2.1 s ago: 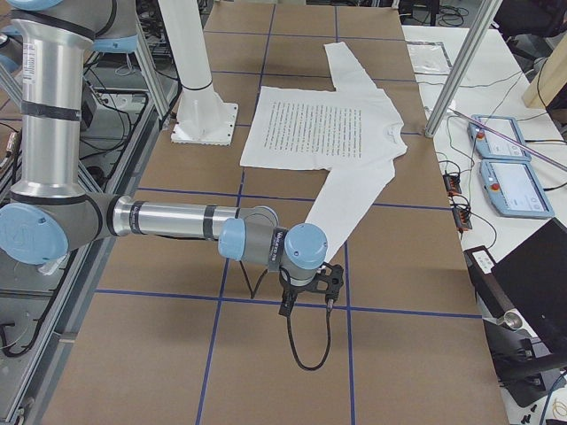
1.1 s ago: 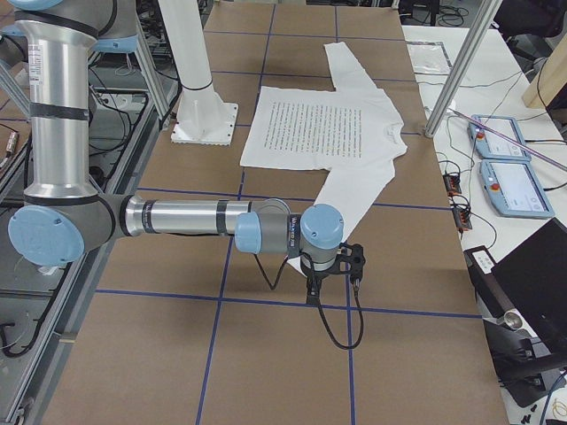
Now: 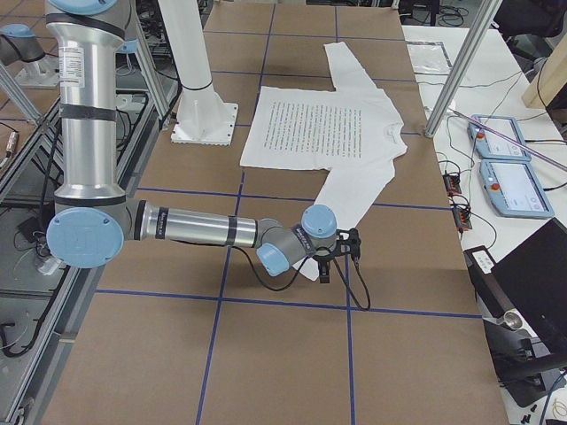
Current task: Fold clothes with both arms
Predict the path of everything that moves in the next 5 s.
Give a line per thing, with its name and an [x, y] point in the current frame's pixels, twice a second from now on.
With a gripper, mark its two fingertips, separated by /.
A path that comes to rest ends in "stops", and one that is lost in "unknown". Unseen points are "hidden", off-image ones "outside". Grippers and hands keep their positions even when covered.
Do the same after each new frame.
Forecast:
white long-sleeved printed shirt: [332, 142] [332, 142] [332, 142] [332, 142] [332, 141] [332, 138] [332, 135] [332, 131] [330, 126] stops
robot's right gripper: [322, 249]/[324, 276] [315, 255]/[316, 280] [311, 261]/[311, 284] [310, 267]/[310, 278] [312, 264]/[312, 265] [318, 232]/[318, 233] [340, 174]/[340, 174] [355, 102]/[355, 102] [349, 63]/[349, 64] [337, 71]/[338, 72] [333, 81]/[333, 81]

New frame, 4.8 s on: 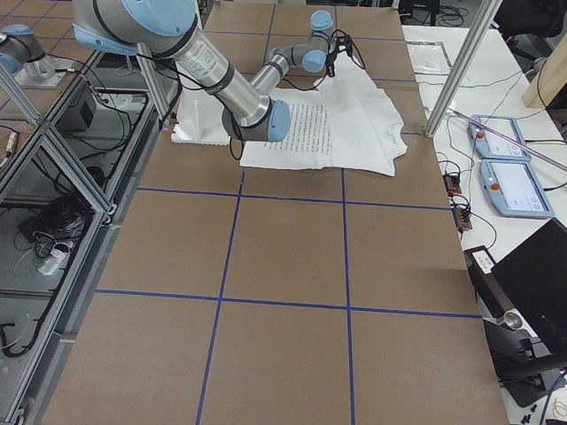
robot's left gripper: outside outside outside outside [335, 10]/[334, 17] [331, 30]/[331, 37] [334, 35]/[334, 43] [335, 37]/[336, 46] stops
robot's right gripper: [332, 77]/[332, 77] [336, 85]/[336, 86] [339, 77]/[340, 83] [342, 65]/[344, 82] [350, 85]/[350, 100] [349, 126]/[352, 142] [349, 151]/[354, 170] [349, 156]/[354, 176] [350, 156]/[355, 175] stops

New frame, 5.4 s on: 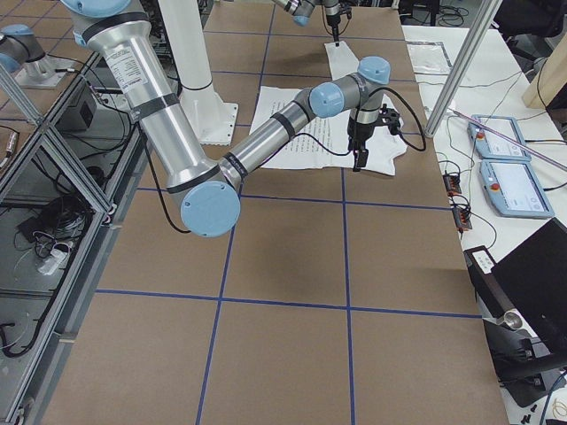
robot's left gripper: [336, 43]/[336, 47] [337, 45]/[337, 46] [338, 45]/[338, 45] [341, 48]/[341, 48] [350, 61]/[350, 61] [357, 76]/[357, 76] [354, 87]/[355, 87] [353, 101]/[353, 101] [341, 128]/[342, 128] [333, 133]/[339, 134] [331, 120]/[338, 122]
robot's right gripper: [350, 151]/[356, 171] [350, 152]/[356, 172] [351, 153]/[356, 173] [352, 154]/[356, 174] [352, 162]/[356, 183] [344, 185]/[349, 207] [342, 190]/[346, 213] [342, 190]/[346, 213] [344, 192]/[348, 214] [345, 186]/[349, 209] [339, 171]/[341, 193]

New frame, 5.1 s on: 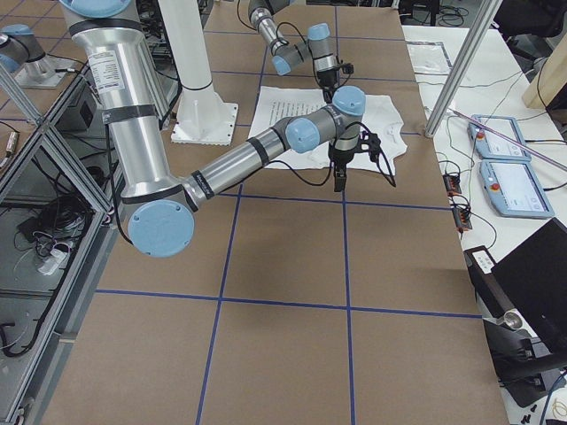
robot's left gripper: [331, 114]/[337, 117] [328, 84]/[330, 88] [315, 64]/[313, 70] [309, 59]/[307, 65] stops
robot's right gripper: [336, 168]/[338, 190] [309, 153]/[307, 174] [274, 144]/[270, 161] [252, 147]/[248, 162] [245, 154]/[241, 168] [244, 156]/[241, 168] [244, 158]/[241, 167] [245, 159]/[242, 167] [245, 160]/[243, 168] [244, 163]/[243, 165] [245, 162]/[245, 162]

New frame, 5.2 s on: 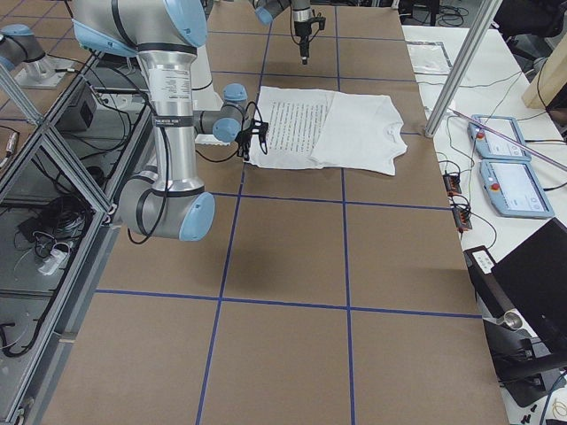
robot's left gripper: [306, 59]/[304, 66] [287, 73]/[286, 80] [273, 81]/[273, 89] [269, 83]/[269, 91] [269, 85]/[269, 92] [266, 86]/[266, 93] [265, 87]/[266, 93] [264, 90]/[264, 93] [263, 90]/[263, 91] [259, 80]/[259, 80] [247, 73]/[247, 73]
robot's right gripper: [247, 160]/[247, 160] [252, 156]/[252, 156] [254, 154]/[254, 154] [255, 154]/[255, 154] [255, 154]/[255, 154] [256, 154]/[256, 154] [257, 154]/[257, 154] [257, 154]/[257, 155] [257, 155]/[257, 155] [253, 149]/[253, 150] [230, 144]/[229, 145]

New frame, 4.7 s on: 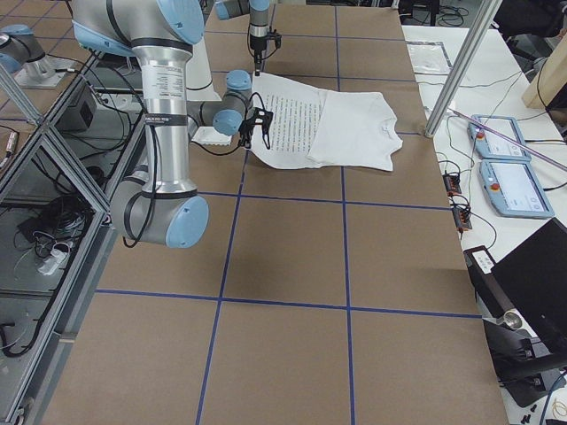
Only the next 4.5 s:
white long-sleeved printed shirt: [322, 126] [315, 125] [307, 125] [304, 125] [313, 124] [321, 123] [323, 124] [326, 126] stops
robot's left gripper: [257, 76]/[257, 76] [240, 69]/[240, 69] [232, 63]/[232, 63] [255, 63]/[255, 63] [291, 60]/[291, 60] [313, 62]/[313, 62] [332, 71]/[333, 71] [336, 76]/[337, 76] [341, 79]/[341, 79] [348, 80]/[348, 80]
robot's right gripper: [247, 147]/[247, 148] [220, 140]/[220, 140] [216, 130]/[216, 130] [246, 125]/[246, 126] [286, 124]/[286, 124] [318, 128]/[318, 128] [340, 133]/[340, 133] [353, 139]/[353, 139] [359, 140]/[359, 141] [361, 145]/[361, 145]

